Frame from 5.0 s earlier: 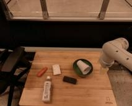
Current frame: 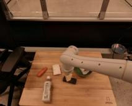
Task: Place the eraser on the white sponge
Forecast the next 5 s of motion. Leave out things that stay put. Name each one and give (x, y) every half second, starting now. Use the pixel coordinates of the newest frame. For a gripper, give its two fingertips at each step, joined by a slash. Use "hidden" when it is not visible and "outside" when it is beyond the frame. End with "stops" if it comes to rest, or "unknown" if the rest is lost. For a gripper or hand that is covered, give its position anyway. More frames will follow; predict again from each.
robot's right gripper: (68, 81)/(62, 71) (62, 79)/(58, 72) (61, 77)/(59, 72) (64, 77)/(62, 72) (71, 81)/(69, 70) (67, 79)/(66, 71) (68, 80)/(67, 70) (70, 83)/(68, 72) (70, 85)/(68, 75) (70, 85)/(68, 74) (69, 84)/(67, 74)

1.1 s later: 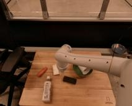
black eraser: (70, 80) (70, 80) (70, 80) (70, 80) (70, 80) (70, 80) (70, 80) (70, 80) (70, 80) (69, 79) (69, 78)
robot's right gripper: (61, 76)/(60, 73) (66, 78)/(64, 71) (71, 81)/(70, 69) (67, 78)/(66, 71) (68, 81)/(67, 70) (71, 83)/(69, 73) (70, 85)/(68, 74) (70, 85)/(68, 74) (69, 84)/(67, 74) stops

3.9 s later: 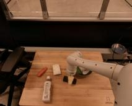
black eraser: (70, 80) (69, 79) (69, 78) (68, 77) (68, 76) (67, 74) (67, 73) (66, 72) (66, 71) (65, 70) (65, 69)
robot's right gripper: (69, 84)/(67, 74) (69, 84)/(67, 73) (68, 83)/(67, 73) (68, 83)/(67, 73) (68, 82)/(67, 74) (67, 79)/(67, 77) (67, 78)/(66, 74) (65, 75)/(64, 72) (63, 72)/(62, 70) (62, 71)/(61, 69) (61, 71)/(60, 69)

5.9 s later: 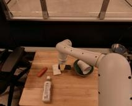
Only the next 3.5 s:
black eraser: (65, 67) (63, 67) (62, 66) (61, 66) (59, 66) stops
robot's right gripper: (62, 72)/(60, 65) (59, 68)/(58, 66) (55, 66)/(55, 66) (55, 68)/(54, 64) (55, 67)/(54, 65) stops

